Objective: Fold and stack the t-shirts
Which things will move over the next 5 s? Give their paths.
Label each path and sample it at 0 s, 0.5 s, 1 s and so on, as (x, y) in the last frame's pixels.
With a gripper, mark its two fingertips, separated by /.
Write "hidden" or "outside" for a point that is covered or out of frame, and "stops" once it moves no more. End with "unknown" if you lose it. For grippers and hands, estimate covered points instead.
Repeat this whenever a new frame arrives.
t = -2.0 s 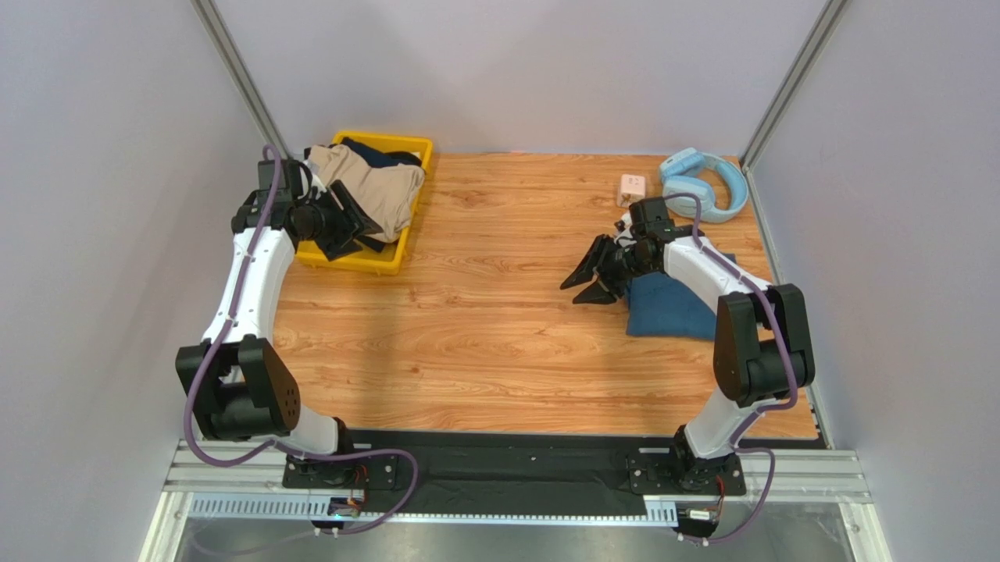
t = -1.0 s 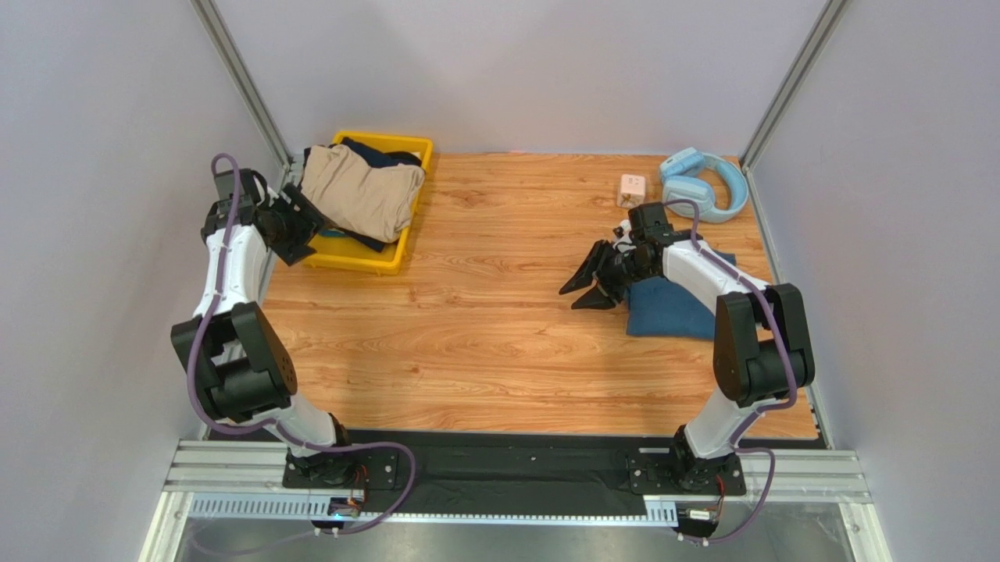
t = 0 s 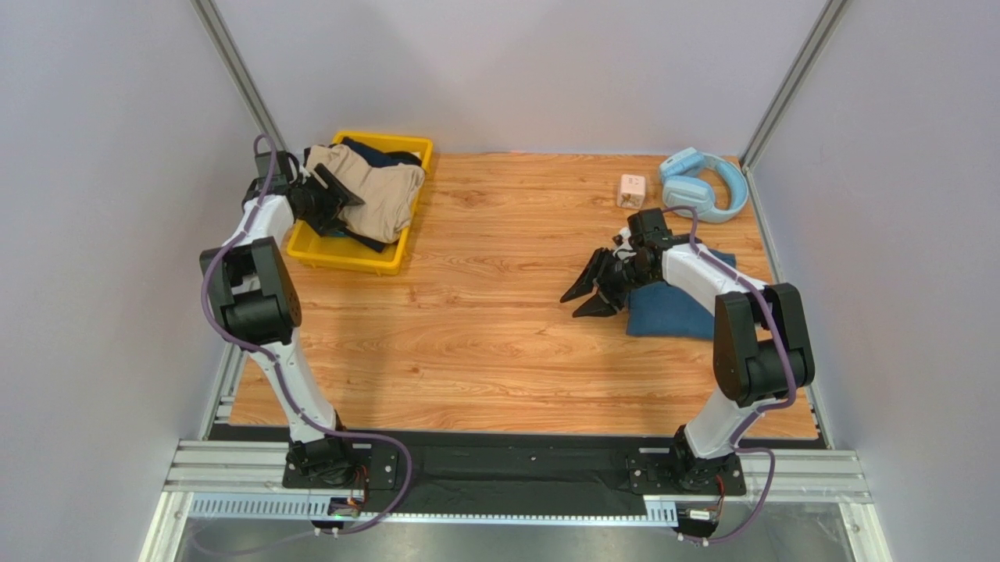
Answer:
beige t-shirt: (367, 190) (370, 190) (366, 153) (433, 177) (519, 313) (520, 331) (516, 329) (516, 329) (510, 329) (575, 235) (525, 282)
robot's left gripper: (347, 222)/(364, 202) (360, 215)/(360, 215) (361, 180)/(361, 180) (399, 158)/(399, 158) (503, 317)/(504, 317) (472, 335)/(497, 327) (448, 318)/(474, 310) (443, 331)/(469, 322) (432, 332)/(458, 324) (408, 319)/(434, 307) (402, 298)/(427, 286)
robot's right gripper: (561, 301)/(572, 314) (560, 304)/(571, 317) (558, 305)/(569, 318) (556, 266)/(567, 278) (594, 239)/(606, 255) (569, 285)/(584, 299) (541, 315)/(557, 325) (539, 322)/(553, 330) (540, 319)/(540, 319) (603, 203)/(603, 203) (515, 235)/(515, 235)

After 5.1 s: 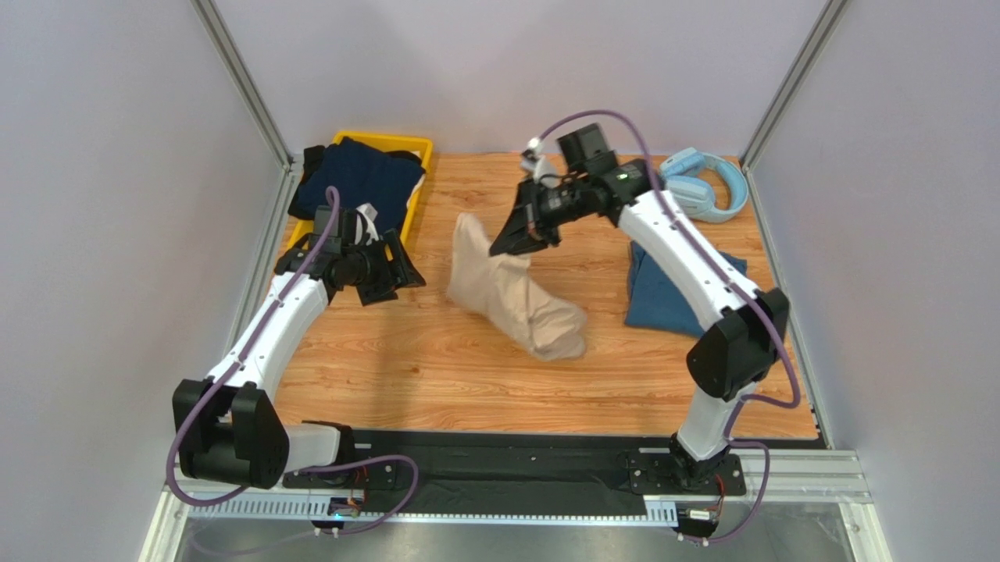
beige t-shirt: (512, 295) (477, 348) (464, 367) (464, 367) (464, 367) (464, 367) (464, 367) (465, 364) (551, 284) (562, 259) (474, 307)
robot's left gripper: (398, 295)/(423, 282) (370, 292)/(396, 278) (372, 295)/(397, 280) (375, 300)/(399, 285) (376, 308)/(400, 294) (376, 309)/(400, 295) (377, 310)/(401, 296) (379, 316)/(402, 302) (379, 314)/(403, 299) (383, 303)/(406, 289) (369, 297)/(394, 284)
robot's right gripper: (494, 253)/(494, 253) (472, 322)/(472, 322) (491, 290)/(501, 297) (479, 308)/(490, 316) (470, 332)/(481, 339) (463, 320)/(475, 326) (461, 323)/(473, 329) (463, 335)/(463, 335) (560, 227)/(560, 227) (550, 174)/(550, 174) (447, 319)/(447, 319)

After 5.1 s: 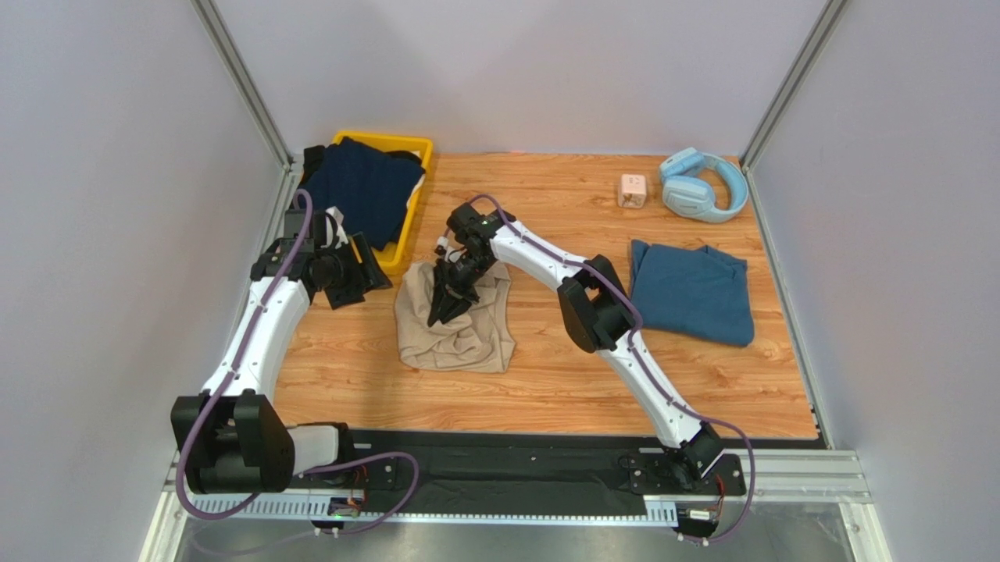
beige t-shirt: (453, 318) (450, 314) (450, 314) (450, 314) (450, 314) (450, 315) (498, 255) (526, 227) (515, 216) (532, 224) (553, 238)
robot's left gripper: (365, 297)/(390, 284) (364, 300)/(389, 287) (365, 308)/(390, 294) (365, 311)/(390, 298) (365, 314)/(390, 301) (366, 314)/(391, 301) (373, 309)/(397, 296) (379, 287)/(402, 273) (390, 286)/(411, 272) (414, 290)/(435, 278) (469, 319)/(494, 313)
robot's right gripper: (432, 324)/(436, 326) (434, 273)/(443, 279) (503, 271)/(513, 276) (510, 291)/(520, 295) (501, 283)/(511, 287) (498, 279)/(498, 279) (519, 216)/(519, 216) (520, 146)/(520, 146) (511, 77)/(511, 77) (586, 61)/(586, 61) (566, 86)/(566, 86)

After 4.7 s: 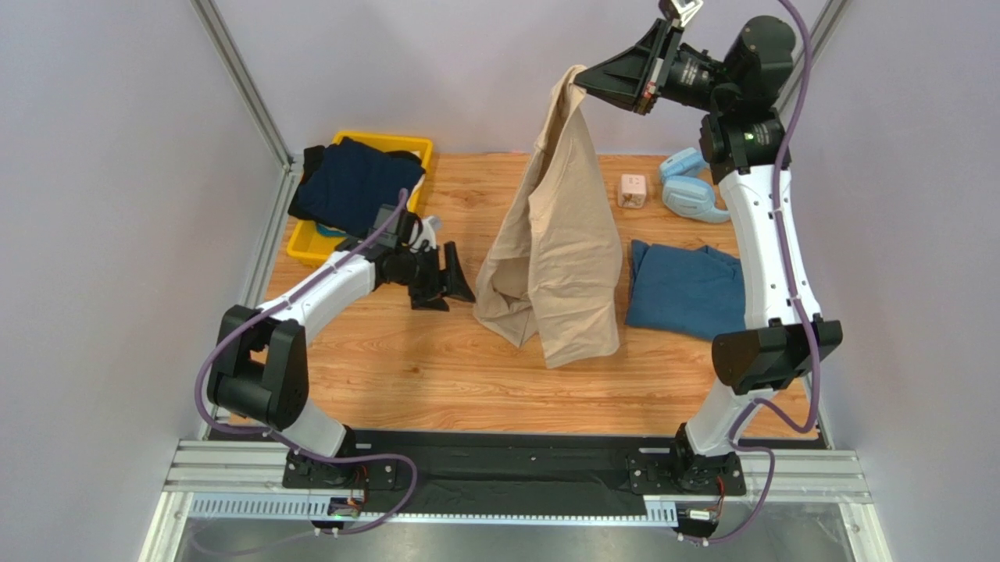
beige t-shirt: (559, 244) (547, 233) (546, 224) (556, 222) (559, 227) (528, 239) (516, 232) (534, 228) (547, 231) (531, 278) (520, 306)
robot's left gripper: (449, 307)/(473, 299) (477, 328)/(502, 322) (492, 337)/(517, 331) (505, 322)/(522, 319) (514, 325)/(514, 325) (414, 263)/(414, 263) (337, 228)/(337, 228) (313, 182)/(313, 182) (302, 183)/(302, 183) (349, 213)/(349, 213) (366, 256)/(366, 256)
robot's right gripper: (578, 77)/(578, 77) (562, 81)/(562, 81) (559, 80)/(559, 80) (565, 77)/(565, 77) (573, 82)/(573, 82) (649, 99)/(649, 99) (664, 118)/(664, 118) (693, 137)/(693, 137) (734, 121)/(734, 121) (673, 158)/(673, 158) (589, 231)/(589, 231)

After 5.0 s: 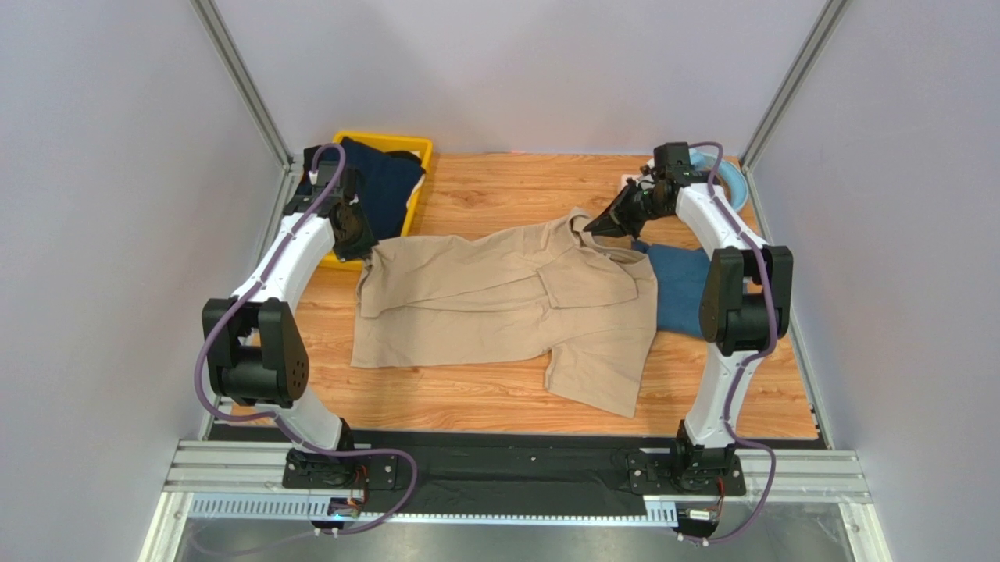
robot's left gripper: (366, 256)/(366, 256) (362, 243)/(363, 242) (355, 247)/(369, 242) (374, 271)/(387, 266) (373, 276)/(386, 271) (374, 277)/(388, 272) (369, 293)/(390, 287) (366, 301)/(387, 295) (371, 310)/(391, 304) (378, 314)/(391, 310) (380, 313)/(389, 310)
robot's right gripper: (589, 231)/(589, 231) (636, 207)/(641, 212) (639, 251)/(650, 258) (627, 290)/(639, 297) (628, 290)/(636, 295) (625, 296)/(625, 296) (617, 265)/(617, 265) (615, 263)/(615, 263) (614, 254)/(614, 254) stops

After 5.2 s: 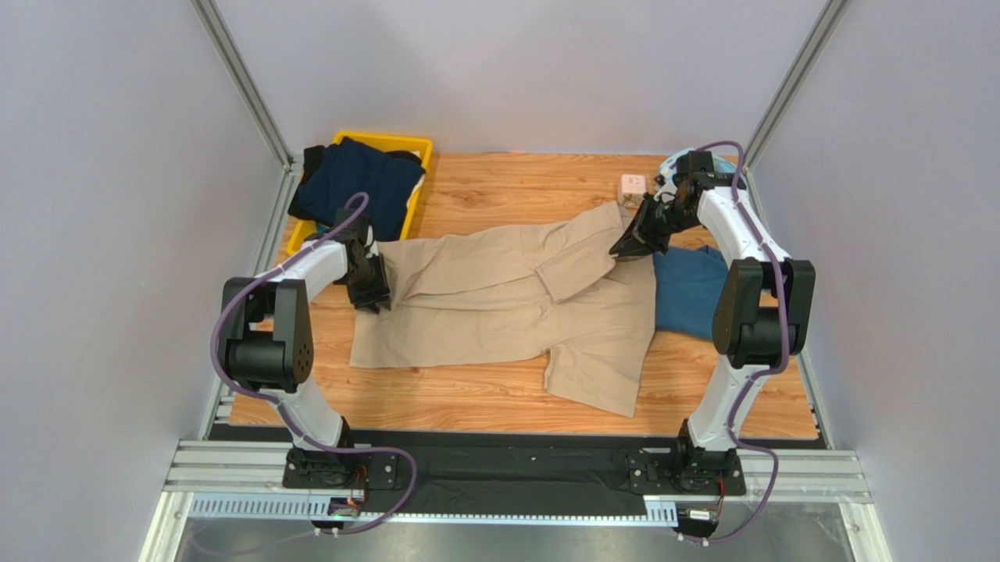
beige t-shirt: (520, 301) (520, 301) (518, 298) (513, 287) (529, 223) (543, 217) (533, 255) (523, 283) (508, 305) stops
robot's left gripper: (379, 310)/(389, 307) (384, 307)/(384, 307) (379, 260)/(379, 260) (364, 207)/(364, 207) (299, 124)/(299, 124) (222, 150)/(222, 150) (254, 166)/(254, 166) (351, 203)/(351, 203) (370, 218)/(370, 218) (368, 212)/(368, 212) (367, 201)/(367, 201)
robot's right gripper: (613, 254)/(613, 254) (612, 254)/(612, 254) (611, 253)/(611, 253) (637, 178)/(637, 178) (710, 26)/(710, 26) (778, 19)/(778, 19) (786, 8)/(786, 8) (677, 67)/(677, 67) (628, 173)/(628, 173) stops

